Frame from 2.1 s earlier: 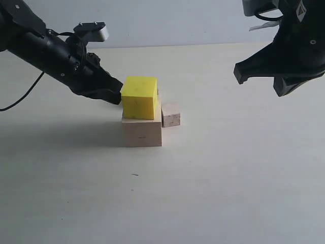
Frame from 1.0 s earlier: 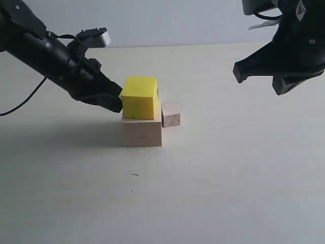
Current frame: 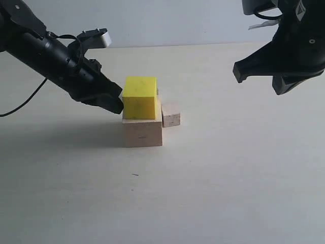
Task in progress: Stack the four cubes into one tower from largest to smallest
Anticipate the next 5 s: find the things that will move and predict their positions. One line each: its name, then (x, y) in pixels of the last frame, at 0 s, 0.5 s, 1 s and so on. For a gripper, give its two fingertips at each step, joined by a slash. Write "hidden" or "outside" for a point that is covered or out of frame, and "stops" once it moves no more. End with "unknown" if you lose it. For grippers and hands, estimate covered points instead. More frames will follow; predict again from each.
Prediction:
robot's left gripper: (122, 110)/(122, 110) (122, 111)/(122, 112) (122, 112)/(122, 112) (122, 112)/(122, 112) (122, 113)/(123, 113) (122, 113)/(123, 113) (121, 120)/(121, 120) (94, 26)/(94, 26) (123, 18)/(123, 18) (122, 19)/(128, 21) (117, 38)/(138, 39)
robot's right gripper: (275, 89)/(276, 89) (275, 89)/(275, 88) (275, 89)/(275, 88) (275, 89)/(275, 88) (275, 89)/(275, 88) (275, 89)/(275, 88) (275, 88)/(275, 88) (280, 94)/(280, 94) (250, 111)/(250, 111) (258, 132)/(258, 132) (248, 131)/(248, 131)

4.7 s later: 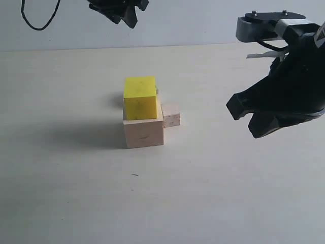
medium wooden cube: (147, 90) (147, 90) (147, 90) (147, 90) (147, 90) (147, 90) (147, 90) (147, 90) (147, 90) (141, 90) (133, 69)
robot's left gripper: (116, 21)/(134, 25) (116, 45)/(139, 43) (113, 49)/(147, 42) (118, 54)/(154, 40) (121, 72)/(156, 58) (122, 74)/(156, 60) (123, 89)/(157, 77) (123, 90)/(156, 77) (123, 90)/(156, 78) (126, 96)/(154, 86) (121, 73)/(144, 66)
robot's right gripper: (250, 132)/(250, 132) (247, 131)/(248, 131) (245, 131)/(245, 131) (245, 131)/(245, 131) (244, 130)/(244, 130) (238, 130)/(238, 130) stops

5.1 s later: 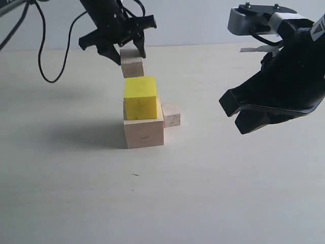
medium wooden cube: (132, 63) (136, 25) (131, 20) (139, 61) (141, 60) (137, 66) (134, 71) (135, 73) (135, 74) (136, 77) (136, 78)
robot's left gripper: (119, 62)/(143, 54) (119, 14)/(145, 2) (117, 18)/(146, 7) (126, 58)/(157, 50) (127, 59)/(158, 48) (125, 68)/(157, 58) (120, 70)/(152, 61) (122, 72)/(153, 63) (122, 72)/(153, 63) (123, 75)/(153, 67) (123, 76)/(154, 68)

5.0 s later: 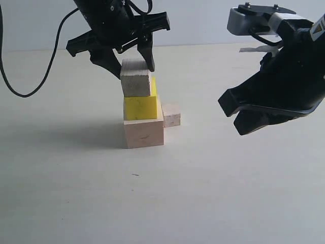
robot's left gripper: (123, 76)/(154, 68) (126, 77)/(157, 68) (126, 76)/(156, 66) (123, 75)/(154, 66) (123, 74)/(154, 66) (124, 73)/(155, 64) (124, 74)/(154, 65) (123, 74)/(154, 65) (121, 75)/(158, 64) (118, 72)/(158, 60) (125, 32)/(136, 28)

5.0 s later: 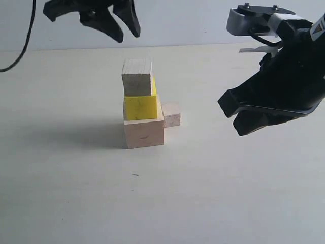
robot's left gripper: (123, 36)/(140, 30) (98, 18)/(99, 18) (57, 22)/(57, 22) (77, 50)/(78, 50) (83, 47)/(84, 47) (94, 74)/(94, 74) (106, 58)/(106, 58) stops
robot's right gripper: (235, 130)/(235, 130) (223, 126)/(224, 126) (209, 108)/(209, 108) (207, 71)/(207, 71) (187, 72)/(188, 72) (173, 67)/(174, 67) (160, 70)/(161, 70) (156, 76)/(156, 76) (155, 75)/(155, 75) (154, 71)/(154, 71) (153, 70)/(153, 70)

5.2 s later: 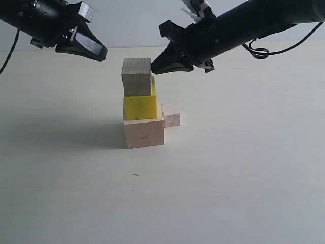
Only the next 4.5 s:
robot's right gripper: (153, 70)/(153, 70) (153, 70)/(153, 70) (153, 70)/(153, 70) (153, 70)/(153, 70) (163, 80)/(163, 80) (162, 89)/(162, 89) (158, 88)/(158, 88) (157, 87)/(157, 87) (161, 86)/(161, 86) (190, 76)/(190, 76)

